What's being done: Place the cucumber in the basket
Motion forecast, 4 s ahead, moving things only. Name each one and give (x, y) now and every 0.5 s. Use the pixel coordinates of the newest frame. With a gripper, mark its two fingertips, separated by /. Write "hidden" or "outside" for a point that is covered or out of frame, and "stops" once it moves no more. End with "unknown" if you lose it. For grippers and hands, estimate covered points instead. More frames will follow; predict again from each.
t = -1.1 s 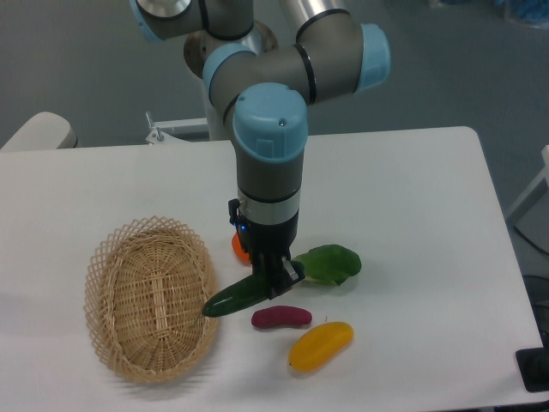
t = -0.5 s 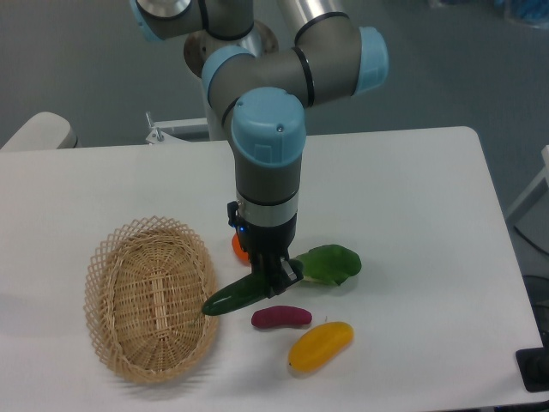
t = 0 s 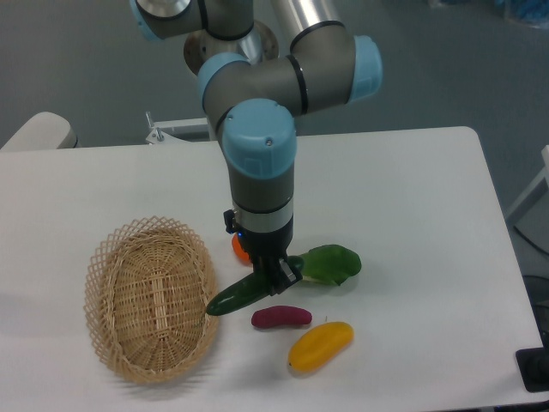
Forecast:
dark green cucumber: (255, 287) (219, 286) (184, 285) (164, 286) (157, 288) (149, 290) stops
gripper: (274, 291)/(263, 277) (253, 277)/(242, 265) (199, 282)/(185, 273) (168, 281)/(152, 270) (161, 284)/(145, 272) (167, 298)/(133, 273) (197, 311)/(155, 288) (278, 286)/(236, 259) (344, 240)/(308, 204)

